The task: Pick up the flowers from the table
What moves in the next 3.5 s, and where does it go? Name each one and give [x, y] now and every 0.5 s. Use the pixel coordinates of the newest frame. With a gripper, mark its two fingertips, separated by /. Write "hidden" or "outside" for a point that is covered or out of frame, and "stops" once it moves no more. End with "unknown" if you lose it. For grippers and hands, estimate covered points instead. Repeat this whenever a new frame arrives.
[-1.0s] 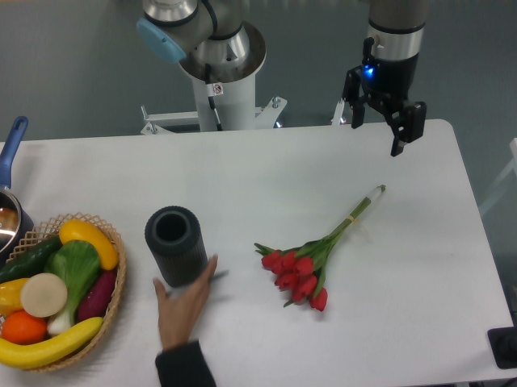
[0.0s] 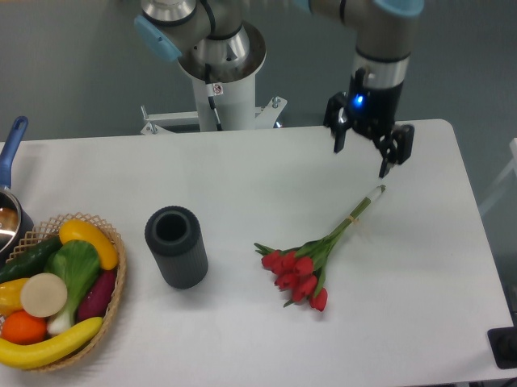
bouquet of red tulips: [313, 255] [313, 255] [313, 255] [313, 255] [313, 255] [313, 254] [315, 255] [327, 257]
gripper: [384, 171]/[342, 149] [363, 223]/[324, 199] [356, 242]/[321, 216] [351, 247]/[318, 222] [342, 253]/[309, 228] [335, 250]/[316, 236] [333, 248]/[322, 240] [350, 250]/[339, 242]

